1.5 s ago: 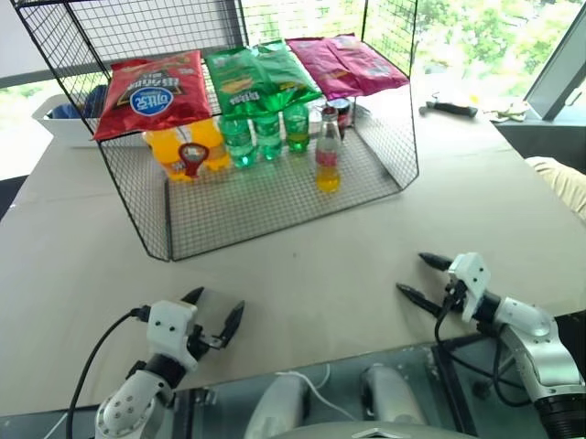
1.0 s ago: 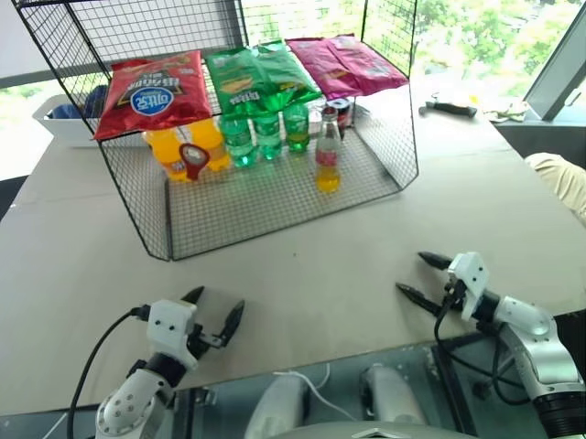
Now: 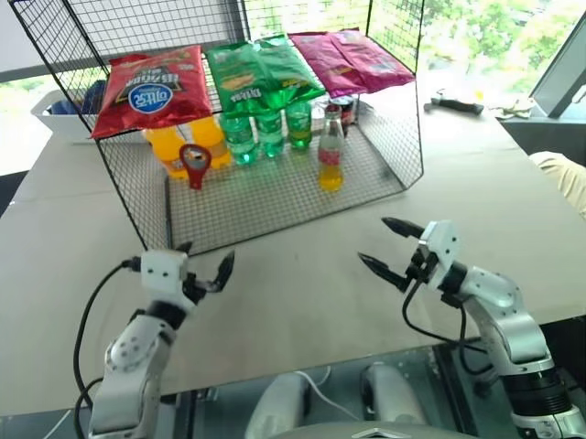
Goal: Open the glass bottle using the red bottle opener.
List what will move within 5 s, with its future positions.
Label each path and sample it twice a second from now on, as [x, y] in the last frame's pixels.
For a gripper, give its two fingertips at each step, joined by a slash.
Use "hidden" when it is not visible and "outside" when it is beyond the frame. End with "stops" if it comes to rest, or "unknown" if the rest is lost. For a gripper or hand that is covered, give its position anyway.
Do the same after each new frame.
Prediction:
red bottle opener: [195, 165] [194, 164] [193, 164] [194, 158] [196, 155] [192, 157] [190, 164] [227, 174] [288, 219] [289, 220] [303, 232]
left gripper: [191, 241]/[233, 251] [178, 207]/[222, 212] [165, 172]/[211, 174] [174, 160]/[204, 160] [188, 159]/[196, 158] [186, 162]/[193, 161] [185, 169]/[190, 169] [220, 179]/[224, 179] [281, 219]/[284, 221] [281, 220]/[284, 223] [293, 231]/[296, 234]
right gripper: [381, 219]/[357, 253] [363, 200]/[339, 240] [346, 182]/[320, 227] [342, 177]/[316, 224] [342, 177]/[316, 224] [342, 180]/[314, 227] [342, 185]/[316, 228] [343, 198]/[316, 229] [305, 248]/[292, 283] [298, 257]/[287, 289] [293, 262]/[286, 282]

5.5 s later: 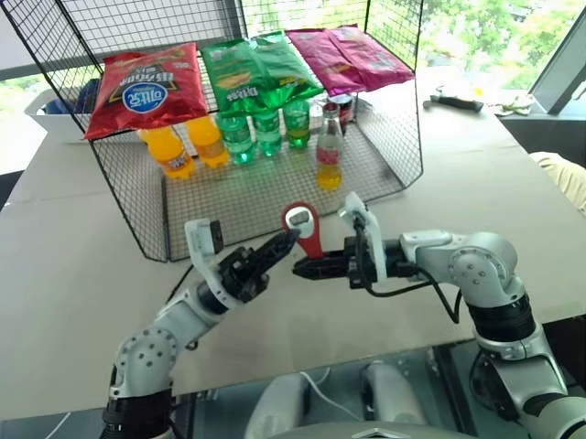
red bottle opener: [304, 230] [340, 205] [386, 155] [394, 153] [401, 139] [421, 121] [430, 123] [425, 121] [418, 120] [411, 118] [390, 133]
glass bottle with yellow drink: [329, 151] [331, 148] [331, 148] [331, 148] [332, 148] [336, 148] [332, 147] [314, 172] [292, 202] [269, 232] [272, 231]
red metal bottle cap: [331, 107] [333, 104] [334, 104] [331, 104] [332, 104] [342, 102] [336, 103] [312, 130] [282, 163] [252, 197] [257, 195]
left gripper: [297, 229]/[299, 231] [277, 205]/[291, 211] [288, 172]/[320, 187] [316, 140]/[349, 152] [325, 136]/[358, 147] [331, 137]/[364, 148] [328, 136]/[353, 143] [309, 158]/[339, 169] [287, 186]/[320, 201] [264, 214]/[301, 234] [264, 208]/[304, 231]
right gripper: [294, 265]/[292, 271] [330, 229]/[327, 233] [377, 169]/[371, 173] [386, 163]/[380, 166] [396, 148]/[388, 150] [425, 131]/[410, 132] [433, 132]/[419, 134] [427, 131]/[413, 132] [419, 129]/[406, 131] [411, 128]/[398, 129] [387, 141]/[376, 144]

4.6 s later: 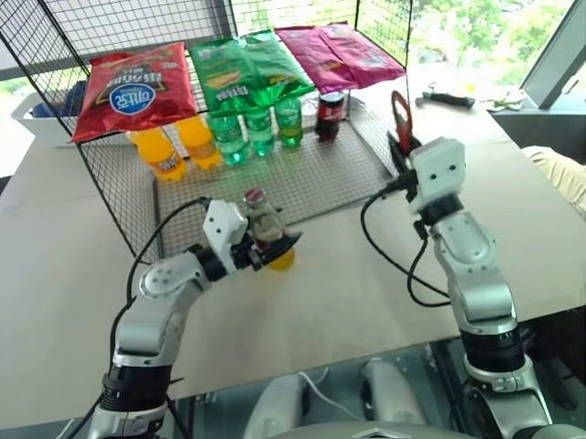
red bottle opener: [403, 121] [387, 136] [370, 152] [357, 165] [354, 166] [353, 168] [342, 171] [334, 177] [308, 187] [300, 190] [302, 186]
glass bottle with yellow drink: [270, 231] [272, 231] [274, 231] [276, 231] [276, 231] [278, 231] [286, 230] [293, 227] stops
red metal bottle cap: [254, 195] [258, 195] [261, 195] [265, 196] [266, 197] [263, 195] [278, 193] [293, 186] [290, 187] stops
left gripper: [264, 214]/[302, 233] [265, 207]/[304, 230] [266, 199]/[306, 227] [267, 194]/[306, 223] [270, 198]/[300, 220] [278, 196]/[301, 218] [282, 195]/[309, 219] [290, 191]/[320, 213] stops
right gripper: [400, 129]/[388, 132] [384, 144]/[373, 147] [367, 158]/[358, 163] [354, 170]/[345, 176] [353, 172]/[343, 177] [351, 174]/[342, 178] [342, 176]/[332, 181] [335, 177]/[330, 184] [314, 181]/[310, 188] [307, 177]/[306, 187] [308, 168]/[307, 176]

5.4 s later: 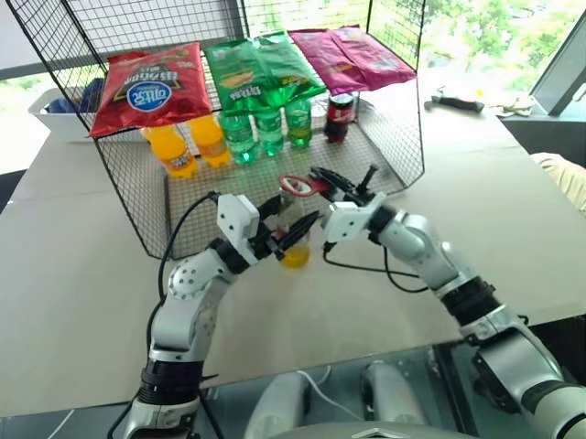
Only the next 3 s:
red bottle opener: [303, 186] [303, 184] [303, 181] [304, 173] [311, 160] [319, 147] [335, 190]
red metal bottle cap: [290, 186] [291, 186] [292, 185] [258, 204] [218, 225] [178, 246] [180, 247]
left gripper: [289, 192]/[320, 211] [290, 192]/[320, 212] [291, 192]/[321, 211] [288, 194]/[323, 215] [285, 196]/[323, 221] [282, 198]/[323, 227] [278, 209]/[319, 239]
right gripper: [311, 167]/[309, 175] [309, 162]/[308, 169] [309, 155]/[308, 164] [309, 148]/[307, 156] [316, 145]/[312, 153] [323, 142]/[318, 150] [339, 198]/[331, 206]

